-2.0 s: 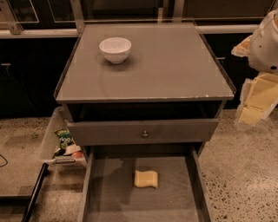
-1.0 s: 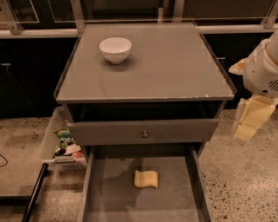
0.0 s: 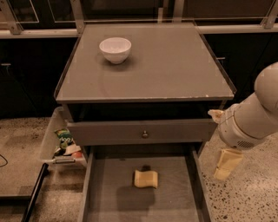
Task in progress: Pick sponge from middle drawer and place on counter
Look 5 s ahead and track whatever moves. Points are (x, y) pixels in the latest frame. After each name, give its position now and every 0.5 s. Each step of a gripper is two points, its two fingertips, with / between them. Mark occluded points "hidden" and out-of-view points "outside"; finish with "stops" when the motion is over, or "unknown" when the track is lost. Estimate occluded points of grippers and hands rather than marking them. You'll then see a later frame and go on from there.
robot gripper with yellow fingers: (208, 112)/(218, 178) (203, 123)/(211, 187) (198, 134)/(204, 195) (193, 144)/(198, 203) (187, 152)/(192, 207) (181, 153)/(184, 205) (174, 155)/(174, 202) (167, 158)/(167, 203) (161, 158)/(161, 202) (156, 158)/(156, 200) (152, 159)/(151, 200)

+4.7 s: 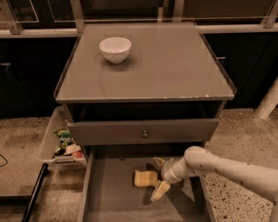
yellow sponge: (146, 179) (146, 179) (146, 179) (146, 179) (145, 179) (146, 180) (149, 182) (153, 183) (160, 179) (168, 174) (169, 169)
robot gripper with yellow fingers: (154, 158)/(154, 200) (151, 160)/(149, 200) (148, 161)/(145, 200) (144, 166)/(143, 192) (143, 168)/(142, 188) (144, 170)/(143, 188) (146, 173)/(146, 191) (149, 173)/(150, 192) (155, 168)/(157, 188) (162, 163)/(164, 185) (163, 158)/(165, 180)

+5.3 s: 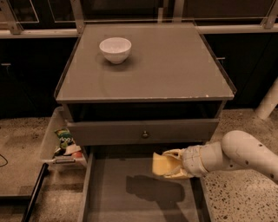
yellow sponge: (169, 166) (171, 152) (173, 134) (173, 113) (173, 92) (171, 79) (170, 65) (170, 62) (168, 62) stops
robot gripper with yellow fingers: (162, 154)/(165, 176) (165, 140)/(169, 164) (165, 120)/(171, 146) (164, 99)/(171, 126) (164, 77)/(171, 105) (164, 65)/(169, 92) (163, 52)/(168, 78) (166, 50)/(166, 73) (165, 51)/(163, 71) stops

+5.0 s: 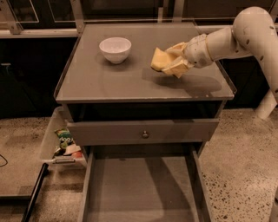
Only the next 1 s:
yellow sponge: (168, 62) (167, 69) (166, 75)
robot gripper with yellow fingers: (165, 51)/(163, 71) (165, 52)/(164, 78) (167, 45)/(167, 86)

